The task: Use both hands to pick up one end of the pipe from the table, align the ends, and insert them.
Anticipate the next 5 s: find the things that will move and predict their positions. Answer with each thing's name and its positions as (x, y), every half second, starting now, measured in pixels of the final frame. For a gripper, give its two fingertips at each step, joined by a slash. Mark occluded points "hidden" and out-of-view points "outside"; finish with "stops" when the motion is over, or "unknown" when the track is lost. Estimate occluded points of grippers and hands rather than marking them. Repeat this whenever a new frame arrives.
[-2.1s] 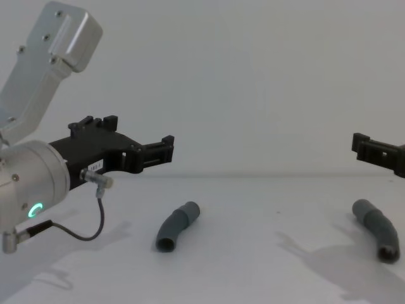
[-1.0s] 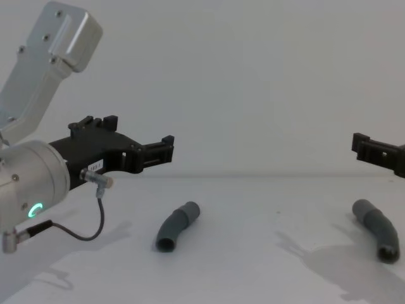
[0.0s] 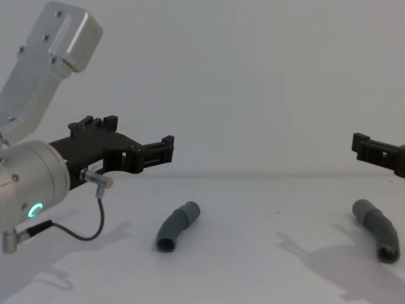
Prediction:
left gripper: (112, 124)/(170, 148) (112, 124)/(170, 148) (115, 126)/(172, 148) (123, 130)/(178, 150) (129, 136)/(182, 151) (136, 155)/(189, 169) (143, 180)/(193, 194) (149, 196)/(198, 210) (154, 205)/(201, 219) (156, 210)/(199, 224) (160, 213)/(193, 224)

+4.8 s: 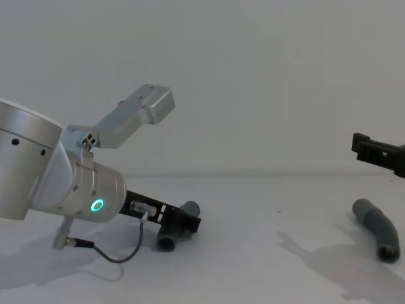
gray hose with white connector: (179, 224) (170, 222) (168, 222) (167, 221) (181, 202) (200, 174) (220, 150) (234, 132) (233, 131) stops
left gripper: (157, 212)/(197, 225) (166, 215)/(185, 222) (166, 215)/(183, 221) (167, 214)/(182, 221) (181, 194)/(196, 202) (202, 166)/(217, 175) (223, 141)/(236, 152) (238, 122)/(248, 137) (239, 120)/(246, 137) (240, 118)/(243, 137) (240, 117)/(242, 137)
right gripper: (356, 143)/(404, 129) (356, 143)/(404, 129) (356, 143)/(404, 129) (356, 143)/(404, 129) (356, 143)/(404, 129) (356, 143)/(404, 129) (356, 143)/(404, 129) (356, 143)/(404, 129) (356, 148)/(404, 134) (356, 152)/(404, 138) (356, 160)/(404, 148)

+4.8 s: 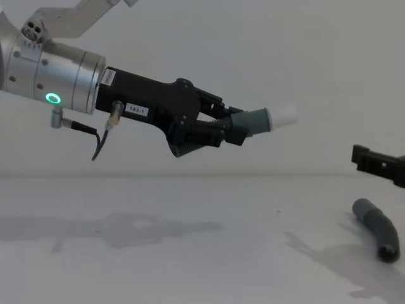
right gripper: (356, 155)/(404, 141) (356, 169)/(404, 157) (357, 184)/(404, 173) (349, 186)/(400, 177) (349, 196)/(399, 187) (352, 206)/(401, 196) (349, 215)/(396, 206) (349, 218)/(391, 210) (350, 221)/(385, 213) (353, 221)/(379, 215) (358, 220)/(373, 215)

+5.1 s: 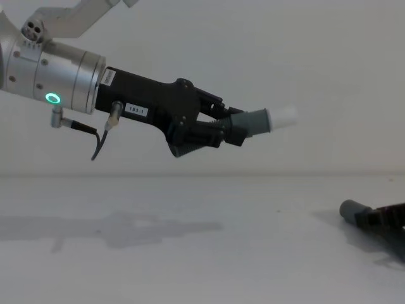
gray hose with open socket: (378, 229) (376, 222) (375, 203) (384, 180) (393, 157) (402, 134) (396, 119) (388, 111) (375, 109) (362, 110) (352, 111)
right gripper: (358, 220)/(373, 215) (353, 213)/(368, 206) (351, 198)/(363, 188) (369, 178)/(374, 165) (387, 159)/(386, 142) (404, 139)/(397, 119) (396, 126)/(386, 104) (383, 120)/(371, 98) (366, 119)/(354, 97) (352, 120)/(339, 98) (340, 121)/(328, 99)

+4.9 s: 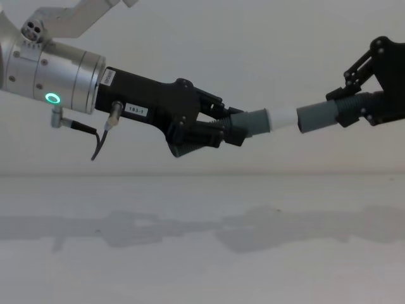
gray hose with open socket: (352, 111) (351, 110) (349, 109) (352, 105) (355, 102) (357, 101) (357, 102) (355, 104) (352, 102) (349, 100) (346, 104)
right gripper: (340, 121)/(328, 99) (339, 120)/(327, 98) (338, 119)/(325, 97) (341, 116)/(328, 93) (344, 113)/(331, 90) (346, 113)/(333, 89) (346, 114)/(333, 90) (344, 116)/(331, 92) (341, 114)/(329, 90) (339, 112)/(326, 88) (336, 116)/(323, 92)

